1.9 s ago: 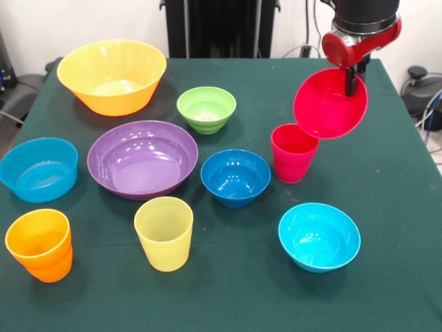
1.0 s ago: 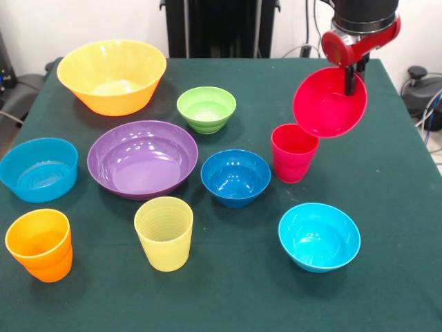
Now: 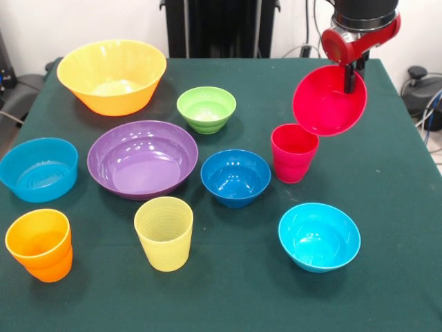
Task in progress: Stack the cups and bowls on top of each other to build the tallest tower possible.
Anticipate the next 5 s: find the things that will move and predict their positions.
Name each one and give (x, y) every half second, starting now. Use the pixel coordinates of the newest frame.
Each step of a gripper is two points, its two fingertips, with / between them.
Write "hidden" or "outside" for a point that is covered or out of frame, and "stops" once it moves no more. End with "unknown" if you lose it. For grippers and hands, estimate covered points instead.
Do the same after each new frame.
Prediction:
red bowl: (329, 100) (329, 100) (329, 99) (329, 97) (328, 90) (327, 84) (328, 84) (328, 84) (332, 78) (338, 71) (339, 70)
gripper: (357, 89)/(357, 89) (356, 88)/(356, 88) (356, 88)/(356, 88) (356, 86)/(356, 86) (355, 77)/(355, 77) (354, 73)/(354, 73) (353, 72)/(353, 72) (354, 74)/(354, 74) (357, 69)/(357, 69) (365, 60)/(365, 60) (364, 59)/(364, 59)

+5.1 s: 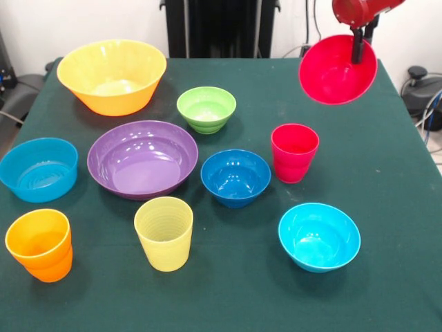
red bowl: (338, 70) (339, 71) (336, 93) (326, 104) (308, 77) (310, 65) (302, 68) (285, 77) (269, 83) (262, 96) (262, 107)
gripper: (364, 59)/(364, 59) (365, 60)/(365, 60) (362, 80)/(362, 80) (351, 98)/(351, 98) (337, 69)/(337, 69) (343, 48)/(343, 48) (335, 58)/(335, 58) (318, 69)/(318, 69) (300, 75)/(300, 75) (293, 89)/(293, 89) (293, 97)/(293, 97)

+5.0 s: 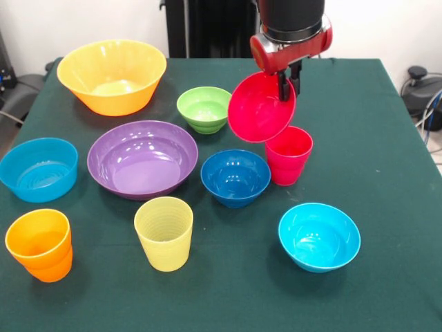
red bowl: (262, 107) (261, 111) (259, 121) (260, 123) (253, 111) (250, 105) (250, 103) (254, 97) (259, 93) (261, 93) (267, 100)
red cup: (288, 155) (288, 155) (276, 149) (276, 148) (286, 147) stops
gripper: (293, 97)/(293, 97) (291, 101)/(291, 101) (290, 112)/(290, 112) (290, 113)/(290, 113) (287, 103)/(287, 103) (283, 97)/(283, 97) (283, 95)/(283, 95) (286, 89)/(286, 89) (291, 83)/(291, 83) (292, 84)/(292, 84) (297, 91)/(297, 91)

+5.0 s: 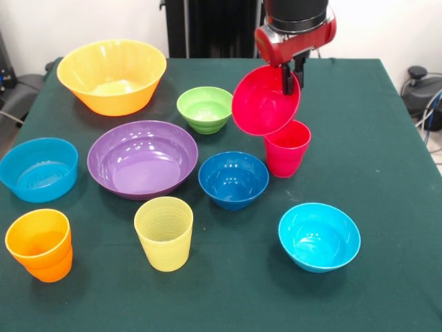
red bowl: (267, 100) (271, 100) (276, 102) (281, 108) (283, 111) (284, 113) (285, 113) (285, 113) (285, 112) (289, 116) (289, 118)
gripper: (297, 91)/(297, 91) (301, 91)/(301, 91) (306, 92)/(306, 92) (310, 97)/(310, 97) (313, 101)/(313, 101) (313, 102)/(313, 102) (315, 103)/(315, 103) (314, 102)/(314, 102) (314, 102)/(314, 102) (325, 96)/(303, 107) (325, 96)/(303, 107)

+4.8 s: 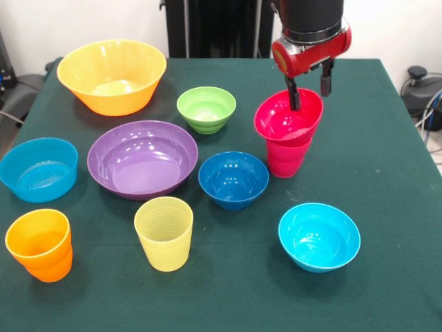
gripper: (325, 96)/(303, 107) (325, 94)/(303, 105) (326, 58)/(302, 68) (338, 4)/(311, 13) outside/(325, 4) (382, 21)/(359, 31) (398, 58)/(377, 69) (381, 74)/(362, 85) (371, 78)/(351, 88) (355, 67)/(333, 77) (348, 56)/(326, 65)

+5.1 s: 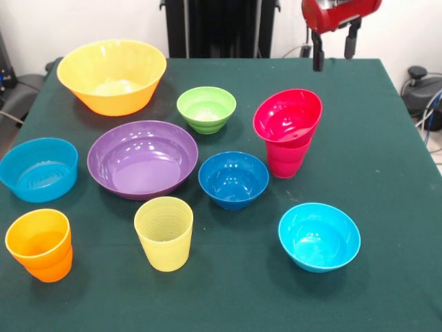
red bowl: (288, 118) (288, 118) (288, 118) (289, 118) (290, 119) (290, 119) (296, 137) (289, 145) (291, 138) (292, 102) (294, 72)
gripper: (349, 58)/(326, 67) (352, 79)/(329, 89) (352, 97)/(328, 106) (351, 104)/(327, 114) (350, 105)/(326, 115) (343, 113)/(320, 123) (330, 126)/(321, 130) (322, 134)/(322, 134) (323, 132)/(323, 132) (326, 95)/(326, 95) (328, 59)/(328, 59)

